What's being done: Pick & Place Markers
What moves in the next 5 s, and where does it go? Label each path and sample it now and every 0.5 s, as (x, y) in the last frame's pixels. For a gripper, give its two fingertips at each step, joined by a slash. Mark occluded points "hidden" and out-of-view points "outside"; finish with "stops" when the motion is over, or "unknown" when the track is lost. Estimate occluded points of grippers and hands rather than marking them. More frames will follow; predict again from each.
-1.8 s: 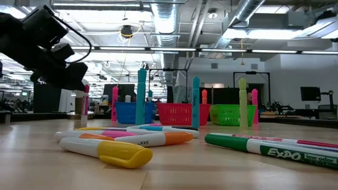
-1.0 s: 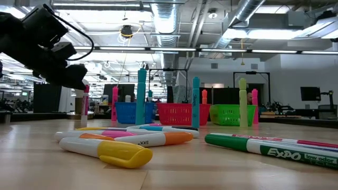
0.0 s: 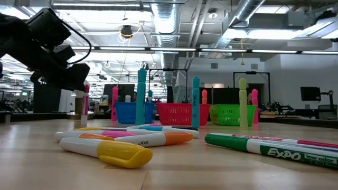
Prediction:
pink and white dry-erase marker: (85, 105) (85, 105) (85, 105) (85, 105) (85, 105) (85, 105) (86, 103) (87, 101) (95, 85) (99, 66) (113, 33)
robot's left gripper: (76, 90)/(84, 90) (77, 93)/(85, 94) (81, 93)/(88, 94) (83, 93)/(89, 94) (85, 92)/(91, 93) (87, 94)/(93, 95) (89, 93)/(93, 94) (91, 91)/(94, 92) (97, 76)/(100, 76) (103, 57)/(104, 56) (110, 20)/(112, 18)

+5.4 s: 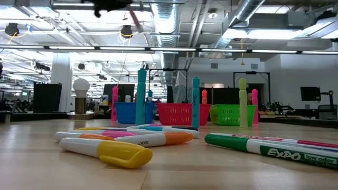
pink and white dry-erase marker: (133, 15) (156, 4) (169, 3) (177, 1) (179, 2) (180, 5) (183, 9) (210, 46) (223, 62) (227, 75) (229, 82)
robot's left gripper: (132, 5)/(134, 2) outside outside outside outside outside outside outside outside outside outside
robot's right gripper: outside outside/(194, 1) outside/(193, 3) (177, 7)/(179, 14) outside/(175, 5) (174, 2)/(174, 4) (176, 9)/(177, 11) (203, 47)/(204, 48) (219, 63)/(221, 64) (223, 83)/(224, 84) (224, 87)/(227, 89)

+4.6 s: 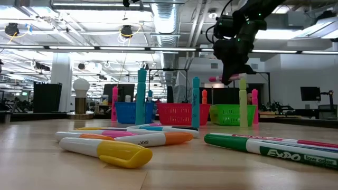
pink and white dry-erase marker: (228, 78) (230, 83) (231, 95) (231, 119) stops
robot's left gripper: outside outside outside outside outside (152, 20)/(157, 16) (148, 65)/(154, 61) (152, 77)/(157, 74) (152, 80)/(156, 80) (152, 85)/(155, 86) (151, 88)/(154, 89)
robot's right gripper: (223, 83)/(224, 85) (224, 89)/(227, 90) (226, 92)/(229, 93) (226, 92)/(230, 93) (225, 85)/(230, 87) (228, 49)/(233, 53) (235, 25)/(239, 29) (233, 27)/(238, 32) (233, 27)/(238, 32) (235, 29)/(239, 34) (236, 30)/(240, 35)

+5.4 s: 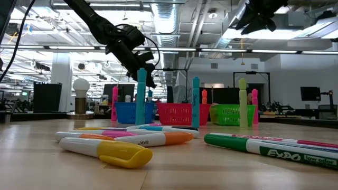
robot's left gripper: (151, 87)/(154, 88) (151, 86)/(154, 87) (150, 86)/(154, 86) (151, 82)/(155, 83) (151, 81)/(156, 81) (152, 81)/(157, 81) (150, 87)/(155, 86) (150, 87)/(154, 87) stops

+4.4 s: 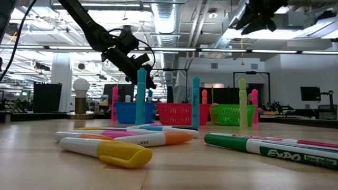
teal and white dry-erase marker: (150, 107) (150, 107) (150, 107) (150, 107) (150, 107) (150, 107) (150, 107) (150, 107) (150, 102) (150, 96) (151, 91)
robot's left gripper: (150, 89)/(155, 89) (150, 89)/(155, 90) (151, 89)/(155, 89) (152, 94)/(156, 94) (152, 94)/(156, 94) (151, 97)/(156, 98) (151, 96)/(155, 97) (152, 96)/(155, 96) (152, 96)/(154, 96) (152, 95)/(154, 96) (152, 81)/(154, 81)

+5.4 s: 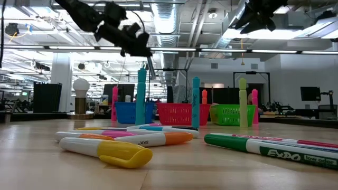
teal and white dry-erase marker: (151, 64) (161, 41) (175, 13) (180, 8) (185, 7) (193, 2) (194, 2) (194, 2) (200, 15) (212, 43) (227, 76)
robot's left gripper: (150, 56)/(152, 55) (158, 32)/(160, 30) (173, 5)/(174, 1) outside outside outside outside outside outside outside outside
robot's right gripper: (235, 29)/(239, 34) (216, 21)/(218, 27) (195, 13)/(195, 18) outside outside/(189, 4) outside/(189, 4) outside/(188, 1) outside (191, 4)/(191, 6) (217, 52)/(218, 53) (229, 87)/(230, 88)

